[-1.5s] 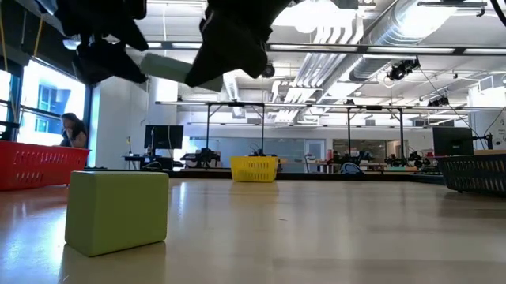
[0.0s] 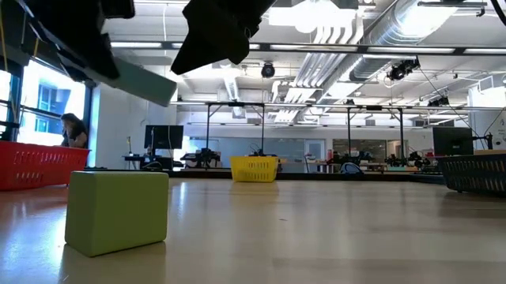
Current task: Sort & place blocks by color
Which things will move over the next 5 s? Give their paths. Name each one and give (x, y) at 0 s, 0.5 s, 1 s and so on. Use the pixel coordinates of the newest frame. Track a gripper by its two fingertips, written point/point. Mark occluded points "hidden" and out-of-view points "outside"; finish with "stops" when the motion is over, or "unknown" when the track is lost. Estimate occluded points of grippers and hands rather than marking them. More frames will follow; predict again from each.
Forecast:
pale green flat block: (129, 78) (98, 86) (66, 93) (44, 106) hidden hidden hidden hidden hidden hidden hidden
robot's left gripper: (122, 86)/(122, 83) (89, 75)/(88, 74) (55, 80)/(56, 79) (33, 104)/(35, 105) (24, 114)/(31, 116) (19, 114)/(34, 121) (77, 81)/(87, 81) (95, 75)/(103, 72) stops
robot's right gripper: (176, 71)/(183, 59) (164, 72)/(174, 65) (164, 72)/(174, 65) (163, 72)/(172, 66) (142, 57)/(144, 65) (156, 34)/(146, 56) (160, 39)/(141, 63) (144, 54)/(121, 69) (106, 133)/(87, 133) (116, 214)/(99, 203) (108, 227)/(101, 223)

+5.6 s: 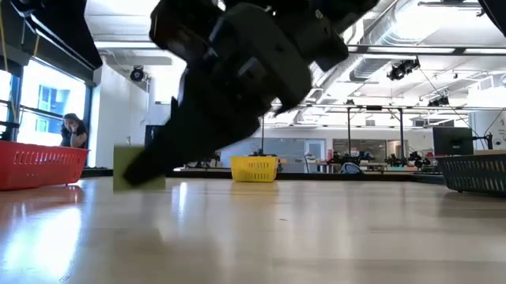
lime green block: (139, 168) (183, 115) (218, 110) (245, 127) (259, 147) hidden hidden hidden hidden hidden hidden
robot's left gripper: (99, 69)/(103, 67) (109, 41)/(111, 34) (116, 46)/(110, 31) (117, 63)/(109, 47) (120, 57)/(108, 40) (120, 47)/(107, 32) (116, 35)/(103, 20) (109, 48)/(91, 34) (114, 51)/(98, 43) (120, 56)/(108, 49) (120, 56)/(108, 49)
robot's right gripper: (132, 182)/(133, 182) (178, 123)/(183, 122) (212, 115)/(217, 115) (240, 130)/(245, 130) (252, 144)/(261, 145) (235, 126)/(245, 133) (231, 61)/(237, 73) outside/(262, 17) (326, 9)/(323, 28) (368, 50)/(364, 67) (385, 60)/(380, 76)

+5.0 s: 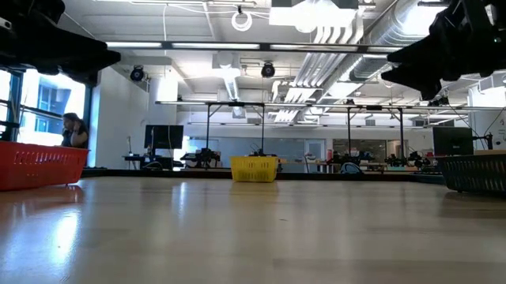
robot's left gripper: (120, 56)/(108, 49) (120, 56)/(108, 48) (120, 56)/(108, 48) (120, 56)/(108, 48) (116, 51)/(103, 42) outside outside stops
robot's right gripper: (385, 60)/(380, 76) (388, 82)/(384, 95) stops

